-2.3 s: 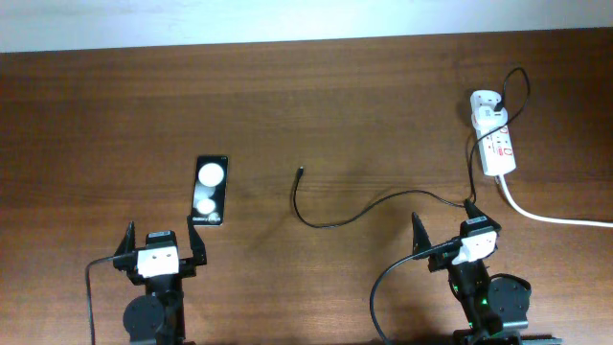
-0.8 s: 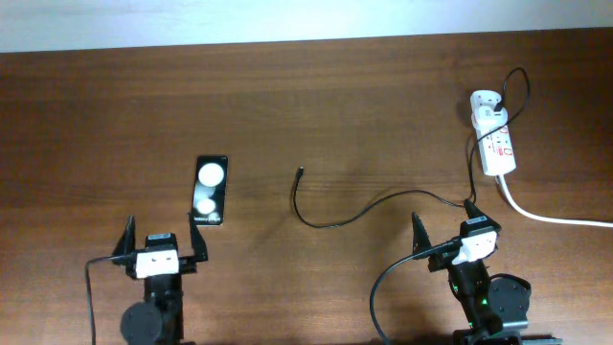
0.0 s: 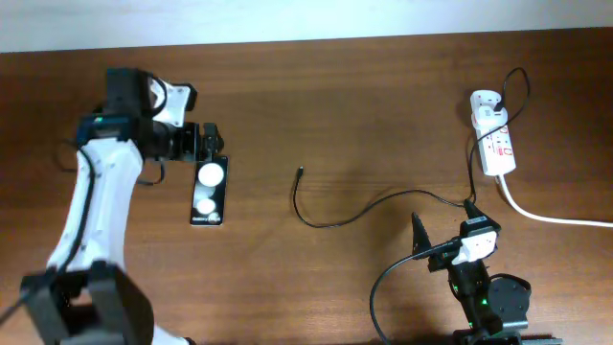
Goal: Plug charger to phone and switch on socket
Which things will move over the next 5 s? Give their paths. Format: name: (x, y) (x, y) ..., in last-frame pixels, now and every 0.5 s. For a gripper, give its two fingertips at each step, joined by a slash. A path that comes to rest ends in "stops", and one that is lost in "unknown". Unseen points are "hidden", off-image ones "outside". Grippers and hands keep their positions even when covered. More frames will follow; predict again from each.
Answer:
black Galaxy phone: (210, 191) (210, 191) (210, 191) (212, 193) (215, 194) (230, 180) (249, 163) (280, 151) (283, 151) (288, 149) (289, 147)
robot's left gripper: (176, 137)/(219, 139) (186, 184)/(226, 182) (191, 184)/(229, 185) (198, 197)/(235, 198) (201, 199)/(232, 196) (205, 189)/(235, 185) (237, 170)/(263, 161) (271, 161)/(289, 146) (275, 164)/(290, 140) (284, 161)/(294, 131) (287, 161)/(294, 127)

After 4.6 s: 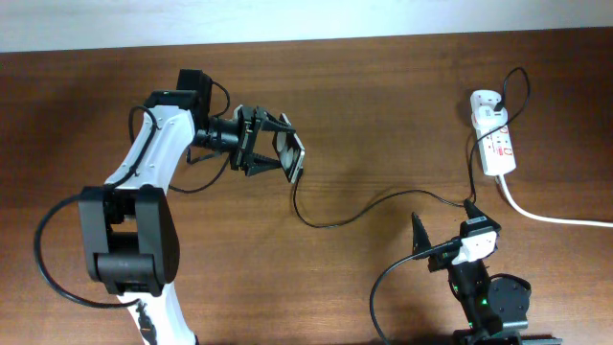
black Galaxy phone: (289, 149) (289, 147) (290, 146) (290, 145) (290, 145) (290, 145) (290, 145) (290, 145) (290, 145) (283, 148) (271, 154)
robot's right gripper: (415, 214)/(464, 201) (415, 214)/(464, 201) (415, 214)/(464, 201) (415, 214)/(464, 201) (415, 214)/(464, 201) (415, 214)/(464, 201) (415, 214)/(464, 201) (415, 214)/(464, 201) (406, 218)/(454, 197) (409, 203)/(457, 180) (383, 175)/(419, 159)

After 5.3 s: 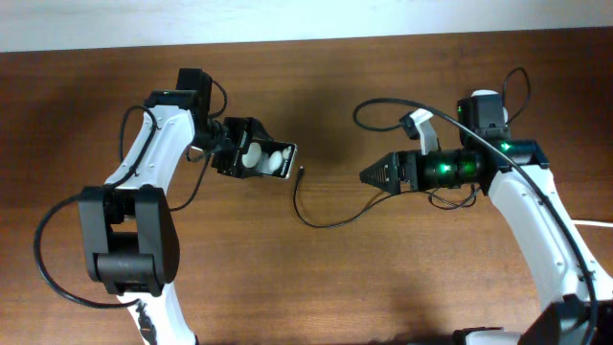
black Galaxy phone: (263, 157) (262, 161) (275, 161) (285, 162) (286, 159) (319, 147) (403, 125) (419, 127) (377, 110) (365, 94) (352, 90)
robot's left gripper: (263, 173)/(272, 142) (262, 178)/(272, 147) (274, 176)/(283, 145) (285, 178)/(295, 147) (284, 174)/(293, 143) (285, 181)/(298, 138) (298, 122)/(317, 100) (332, 116)/(340, 102) (351, 107)/(363, 92) (368, 88)/(374, 79) (370, 83)/(370, 82)
robot's right gripper: (363, 176)/(388, 172) (322, 147)/(347, 154) (289, 154)/(310, 159) (291, 163)/(301, 165) (288, 159)/(291, 159) (285, 156)/(285, 156) (367, 137)/(368, 137) (445, 155)/(445, 155) (372, 105)/(372, 105) (366, 105)/(366, 105) (366, 102)/(365, 104)

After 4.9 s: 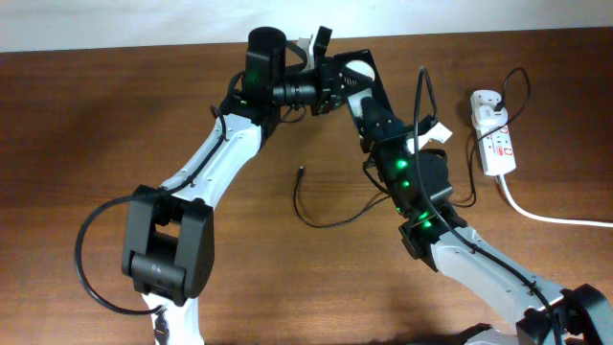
black Galaxy phone: (365, 91) (302, 86) (239, 81) (201, 79) (200, 81) (203, 84) (223, 85) (282, 100) (308, 99) (309, 95) (313, 97)
black charger cable: (412, 191) (412, 191) (412, 191) (412, 191) (412, 191) (413, 189) (421, 179) (416, 189) stops
robot's left gripper: (370, 83)/(371, 81) (311, 71)/(312, 70) (234, 68)/(234, 68) (185, 67)/(185, 67) (185, 68)/(185, 67) (211, 73)/(211, 73) (228, 75)/(228, 75) (277, 84)/(277, 84) (315, 97)/(315, 96) (316, 85)/(317, 84) (320, 86)/(320, 86)
robot's right gripper: (366, 103)/(366, 103) (359, 117)/(360, 136) (329, 161)/(370, 164) (281, 176)/(310, 175) (297, 181)/(300, 182) (295, 164)/(295, 164) (337, 136)/(337, 136) (345, 181)/(345, 181) (321, 175)/(321, 175) (328, 162)/(328, 162) (328, 167)/(328, 167)

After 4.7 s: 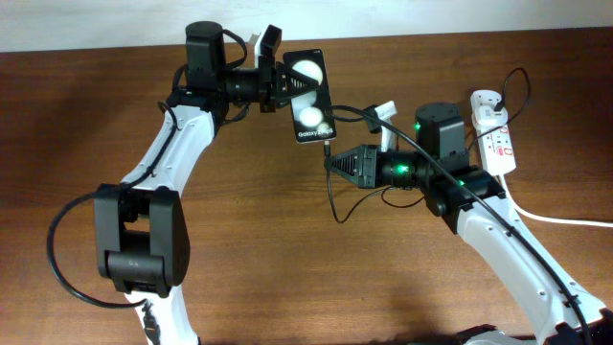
black Galaxy phone: (309, 96) (316, 98) (321, 98) (323, 99) (316, 96) (322, 100) (319, 99) (319, 99) (320, 100) (324, 103) (327, 104)
robot's left gripper: (316, 85)/(316, 84) (323, 87)/(323, 87) (325, 88)/(325, 87) (331, 89)/(331, 88) (317, 83)/(318, 82) (328, 89)/(328, 88) (320, 86)/(321, 85) (326, 90)/(326, 89) stops

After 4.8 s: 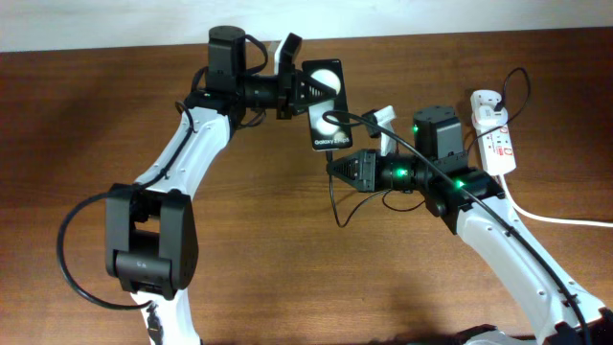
black Galaxy phone: (328, 104) (325, 103) (322, 101) (320, 100) (321, 100) (323, 100) (324, 100) (322, 105) (318, 117) (314, 129) (295, 157)
robot's left gripper: (333, 94)/(333, 93) (326, 90)/(327, 89) (328, 89)/(328, 89) (327, 89)/(327, 89) (328, 90)/(328, 89) (332, 91)/(332, 90) (331, 90)/(331, 89) (329, 87)/(329, 87) (334, 93)/(334, 93) (321, 120)/(322, 119) (302, 157)/(303, 157)
robot's right gripper: (330, 168)/(330, 168) (330, 168)/(330, 168) (330, 168)/(331, 168) (333, 166)/(333, 166) (333, 166)/(333, 166) (333, 166)/(333, 166) (332, 164)/(333, 164) (331, 159)/(332, 159) (331, 165)/(339, 165) (330, 169)/(354, 172) (333, 172)/(359, 177)

